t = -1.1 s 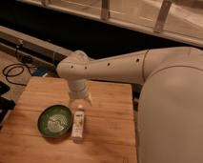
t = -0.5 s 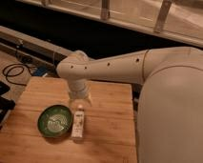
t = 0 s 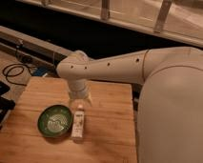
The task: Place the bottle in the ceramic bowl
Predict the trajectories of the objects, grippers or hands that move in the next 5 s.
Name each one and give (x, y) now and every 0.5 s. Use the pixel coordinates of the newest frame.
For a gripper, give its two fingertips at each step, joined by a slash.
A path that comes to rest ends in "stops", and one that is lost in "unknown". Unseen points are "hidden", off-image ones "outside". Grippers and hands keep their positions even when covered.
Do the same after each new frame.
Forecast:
small bottle with white label: (78, 123) (78, 123) (78, 123) (78, 123) (78, 123) (78, 123) (78, 123) (79, 124) (81, 124) (81, 122) (77, 116)
robot's right gripper: (72, 107)/(92, 105) (72, 107)/(92, 105) (72, 107)/(92, 105) (77, 117)/(96, 116) (77, 123)/(96, 122) (74, 125)/(92, 125) (72, 127)/(90, 126) (72, 129)/(90, 129) (75, 131)/(87, 131) (80, 130)/(82, 130) (80, 120)/(81, 120)

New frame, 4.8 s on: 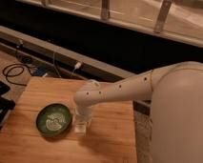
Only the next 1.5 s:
small bottle with white label: (82, 120) (70, 111) (60, 112) (57, 112)
robot's right gripper: (81, 125)/(82, 125) (72, 115)/(74, 114) (57, 115)/(59, 115) (51, 117)/(65, 113)

